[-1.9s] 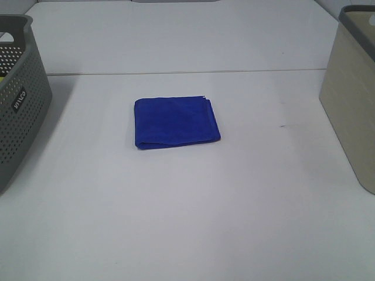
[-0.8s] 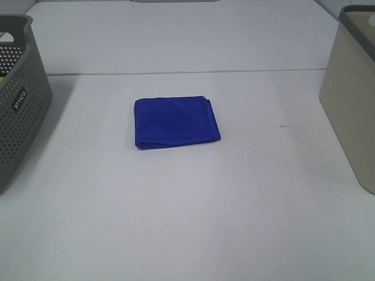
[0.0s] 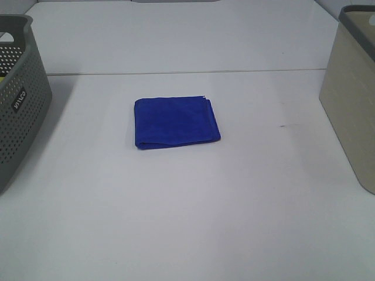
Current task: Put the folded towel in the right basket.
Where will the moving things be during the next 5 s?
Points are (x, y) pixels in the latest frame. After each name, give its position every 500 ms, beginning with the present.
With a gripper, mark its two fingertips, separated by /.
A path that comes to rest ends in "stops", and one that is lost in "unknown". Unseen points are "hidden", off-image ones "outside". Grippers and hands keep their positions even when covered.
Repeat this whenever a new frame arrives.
folded blue towel: (176, 122) (176, 122) (176, 122) (176, 122) (176, 122) (176, 122) (176, 122) (176, 122) (176, 122) (157, 123) (136, 125)
black robot gripper: outside outside outside outside outside (275, 9)/(332, 31) (260, 28)/(312, 48) (232, 64)/(276, 81) (204, 99)/(239, 113) (179, 113)/(202, 120) (155, 123)/(165, 124)

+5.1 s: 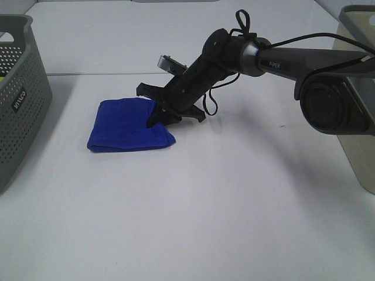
folded blue towel: (131, 125) (157, 95) (233, 1) hidden hidden hidden hidden hidden hidden hidden hidden

